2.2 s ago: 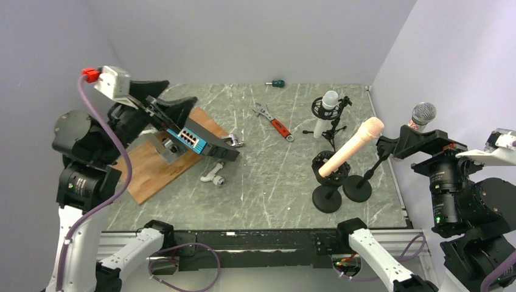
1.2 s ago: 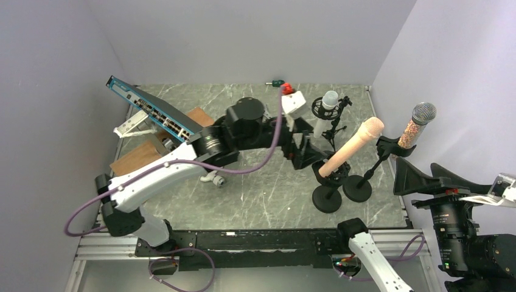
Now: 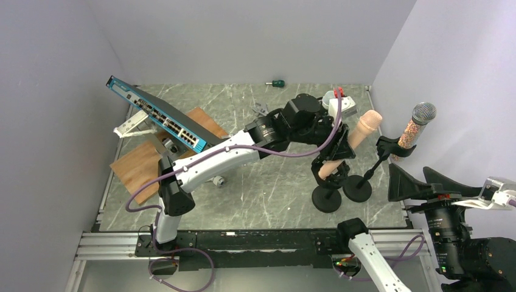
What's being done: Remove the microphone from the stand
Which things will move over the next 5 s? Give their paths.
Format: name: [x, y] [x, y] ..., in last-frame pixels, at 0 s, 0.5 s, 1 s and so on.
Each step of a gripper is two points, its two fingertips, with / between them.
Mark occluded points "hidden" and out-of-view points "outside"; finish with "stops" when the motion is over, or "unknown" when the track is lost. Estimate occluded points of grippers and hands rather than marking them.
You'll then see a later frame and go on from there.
pink microphone: [351, 144] [342, 127] [301, 128] [269, 164] [256, 184] [249, 191] stops
robot's left gripper: [351, 149]/[355, 156] [350, 132]/[354, 142] [297, 123]/[303, 132] [265, 162]/[274, 165] [251, 186]/[259, 187] [241, 192]/[250, 193] [237, 193]/[251, 192] [239, 189]/[260, 190] [251, 177]/[274, 180] [283, 153]/[299, 171] [312, 147]/[326, 168]
robot's right gripper: [393, 162]/[425, 165] [395, 161]/[427, 165] [386, 156]/[417, 160] [382, 152]/[413, 156] [378, 151]/[410, 155] [373, 150]/[404, 154] [371, 150]/[401, 154] [362, 151]/[391, 155] [356, 152]/[383, 156] [351, 152]/[378, 154] [349, 153]/[377, 156]

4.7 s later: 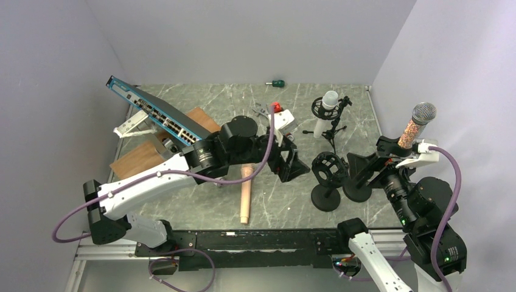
black round-base shock mount stand: [327, 181] [327, 181] [327, 184] [314, 182] [297, 178] [291, 177] [291, 177] [291, 177] [292, 180] [292, 185] [292, 186]
robot's left gripper: [297, 149]/[310, 169] [318, 150]/[330, 168] [320, 156]/[323, 161] [307, 153]/[310, 156] [280, 151]/[283, 154] [271, 147]/[285, 160] [272, 146]/[288, 161] [277, 153]/[288, 162] [279, 159]/[288, 167] [279, 166]/[288, 174] [277, 170]/[291, 182]
robot's right gripper: [349, 152]/[377, 154] [349, 155]/[376, 157] [349, 156]/[377, 158] [348, 158]/[376, 159] [321, 157]/[343, 157] [306, 154]/[323, 153] [304, 154]/[316, 153] [302, 156]/[314, 155] [303, 160]/[315, 159] [301, 166]/[314, 169] [301, 169]/[318, 173]

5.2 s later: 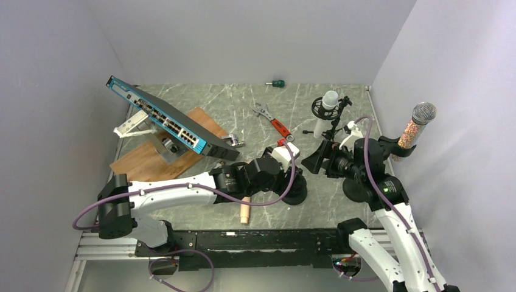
black round-base shock mount stand: [292, 186] [291, 182] [280, 160] [256, 113] [238, 102] [236, 106] stops
robot's left gripper: [278, 168]/[292, 181] [283, 170]/[289, 176] [271, 149]/[279, 154] [242, 97]/[251, 99] [221, 86]/[229, 87] [218, 84]/[240, 85] [211, 60]/[235, 65] [210, 93]/[231, 105] [209, 97]/[230, 114] stops
robot's right gripper: [303, 161]/[321, 164] [312, 153]/[332, 155] [317, 155]/[338, 158] [321, 151]/[343, 154] [325, 151]/[347, 154] [325, 151]/[347, 155] [323, 137]/[346, 142] [326, 112]/[351, 115] [323, 102]/[344, 103] [323, 97]/[341, 98] [322, 100]/[339, 101]

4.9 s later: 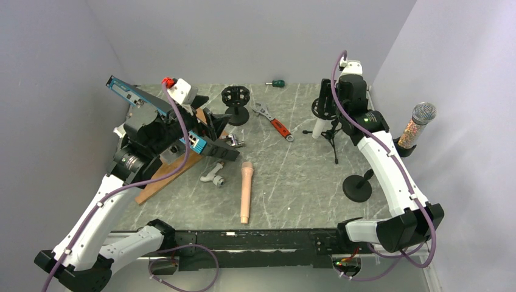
white microphone: [324, 114] [324, 113] [330, 90] [317, 91] [270, 152] [268, 182] [267, 188] [263, 190] [262, 191] [260, 191] [257, 192]
robot's left gripper: [209, 98]/[231, 115] [210, 99]/[232, 115] [211, 99]/[233, 116] [211, 99]/[233, 116] [211, 99]/[233, 115] [212, 100]/[234, 115] [213, 101]/[236, 117] [214, 101]/[236, 118] [215, 102]/[237, 119] [216, 102]/[238, 120] [219, 103]/[241, 121]
robot's right gripper: [322, 100]/[340, 101] [322, 98]/[336, 99] [335, 70]/[351, 71] [329, 58]/[343, 57] [269, 130]/[278, 130] [266, 164]/[278, 163] [262, 163]/[274, 163] [257, 164]/[269, 165] [258, 168]/[270, 169] [257, 169]/[268, 170] [255, 164]/[270, 165]

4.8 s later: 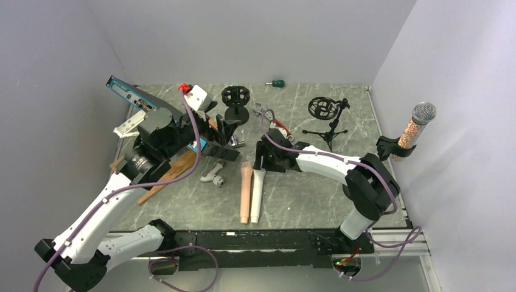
black tripod shock mount stand: [327, 126] [327, 126] [327, 126] [327, 126] [327, 126] [325, 126] [314, 132] [307, 137] stops
robot's left gripper: [218, 103]/[240, 121] [220, 104]/[242, 122] [221, 105]/[243, 123] [224, 106]/[245, 124] [226, 107]/[247, 126] [228, 108]/[248, 128] [230, 109]/[250, 129] [242, 116]/[261, 136] [267, 140]/[284, 158] [285, 152]/[305, 164] [290, 142]/[303, 145]
robot's right gripper: [255, 167]/[270, 169] [259, 149]/[276, 148] [305, 109]/[331, 111] [330, 103]/[356, 112] [325, 107]/[344, 116] [324, 107]/[334, 115] [317, 113]/[323, 117] [304, 126]/[314, 134] [316, 124]/[336, 129] [327, 137]/[349, 141] [332, 144]/[356, 148]

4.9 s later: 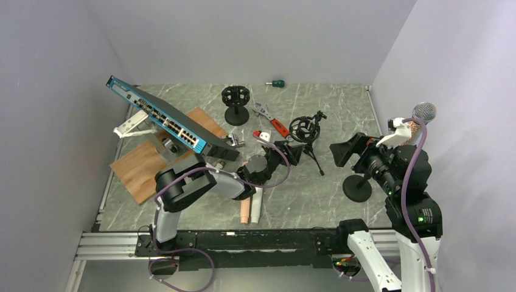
robot's left gripper: [289, 142]/[304, 146] [300, 140]/[309, 139] [307, 141]/[313, 139] [309, 142]/[314, 139] [310, 138]/[314, 136] [313, 139]/[315, 136] [311, 136]/[310, 132] [309, 144]/[310, 141] [298, 153]/[309, 147] [295, 166]/[308, 173] [274, 174]/[287, 186]
robot's right gripper: [332, 144]/[356, 148] [332, 145]/[356, 148] [331, 147]/[355, 150] [331, 148]/[354, 152] [329, 149]/[353, 154] [329, 150]/[352, 155] [327, 151]/[350, 155] [326, 151]/[349, 156] [334, 148]/[357, 156] [325, 153]/[348, 160] [321, 153]/[343, 160]

